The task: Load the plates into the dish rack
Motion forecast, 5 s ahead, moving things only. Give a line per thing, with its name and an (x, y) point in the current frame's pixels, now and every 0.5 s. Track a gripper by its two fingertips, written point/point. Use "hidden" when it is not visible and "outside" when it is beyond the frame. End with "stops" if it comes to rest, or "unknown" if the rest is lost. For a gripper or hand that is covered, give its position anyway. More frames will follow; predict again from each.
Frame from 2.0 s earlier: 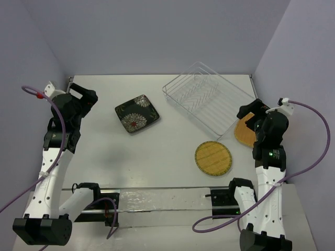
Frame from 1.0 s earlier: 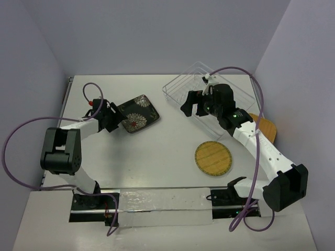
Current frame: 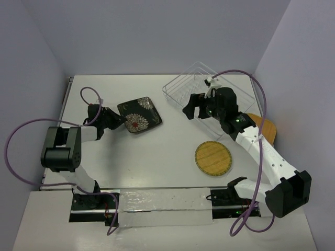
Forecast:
black square floral plate: (140, 115) (142, 112) (147, 111) (152, 112) (204, 72) (215, 72) (213, 71) (208, 77) (207, 76) stops
robot's left gripper: (126, 119)/(126, 119) (126, 116)/(126, 115) (130, 113)/(130, 113) (128, 110)/(134, 105) (94, 93)/(107, 85) (87, 99)/(102, 89) (87, 99)/(102, 89) (89, 101)/(104, 91) (93, 100)/(108, 91) (120, 93)/(133, 89) (157, 123)/(169, 124)
robot's right gripper: (183, 110)/(199, 107) (169, 123)/(182, 118) (158, 116)/(168, 112) (163, 109)/(164, 108) (213, 70)/(216, 69) (224, 68)/(226, 66) (219, 66)/(221, 64) (212, 72)/(214, 70) (210, 64)/(224, 58) (233, 101)/(252, 109) (223, 147)/(236, 161)

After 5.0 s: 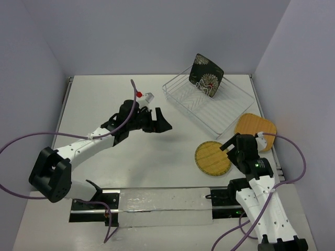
round yellow bamboo plate: (213, 158) (213, 158) (207, 155) (194, 151) (191, 147) (198, 117) (206, 83) (209, 61) (205, 69) (205, 78) (204, 83)
robot's left gripper: (160, 126)/(172, 127) (168, 138)/(180, 139) (173, 144)/(185, 145) (175, 144)/(187, 146) (175, 145)/(186, 146) (159, 123)/(171, 124) (134, 111)/(148, 108) (124, 109)/(139, 105) stops
robot's right gripper: (223, 147)/(235, 161) (221, 150)/(232, 165) (212, 151)/(223, 162) (208, 159)/(210, 161) (204, 152)/(204, 152) (210, 129)/(210, 129) (223, 82)/(223, 82) (222, 58)/(222, 58) (214, 66)/(214, 66) (213, 74)/(213, 74) (208, 78)/(214, 75)

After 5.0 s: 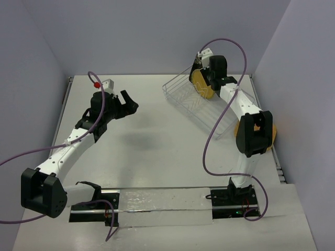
orange rounded-square woven plate: (255, 132) (255, 132) (255, 132) (255, 132) (255, 132) (255, 131) (259, 132) (269, 134) (261, 106) (231, 77) (215, 62)
robot's left gripper: (122, 109)/(137, 105) (121, 103)/(136, 99) (122, 92)/(137, 88) (113, 89)/(127, 84) (112, 88)/(126, 83) (109, 86)/(123, 81) (107, 86)/(122, 81) (109, 87)/(123, 82) (109, 86)/(123, 81) (108, 86)/(122, 81) (105, 87)/(119, 82)
robot's right gripper: (208, 78)/(214, 75) (211, 68)/(230, 65) (252, 103)/(266, 118) (252, 139)/(257, 157) (256, 141)/(258, 157) (263, 143)/(263, 151) (270, 146)/(270, 147) (285, 136)/(285, 138) (280, 105)/(282, 106) (248, 64)/(250, 64) (219, 45)/(220, 44)

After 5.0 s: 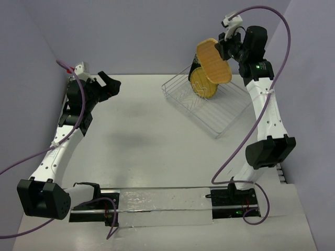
orange rounded-square woven plate: (214, 61) (209, 68) (205, 74) (202, 78) (200, 82) (200, 82) (200, 82) (200, 82) (200, 82) (200, 80) (202, 79)
robot's right gripper: (216, 44)/(218, 43) (205, 50)/(207, 49) (200, 59)/(201, 57) (194, 64)/(195, 63) (192, 70)/(195, 67) (189, 64)/(203, 54) (204, 83)/(220, 78) (205, 90)/(219, 87) (212, 91)/(217, 91) (214, 87)/(216, 86) (213, 85)/(215, 84)

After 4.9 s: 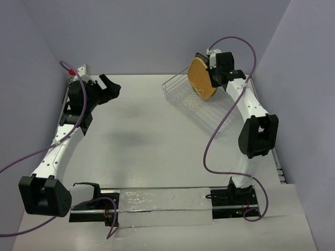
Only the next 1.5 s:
robot's right gripper: (214, 83)/(216, 82) (211, 81)/(212, 80) (208, 83)/(212, 81) (207, 82)/(224, 76)

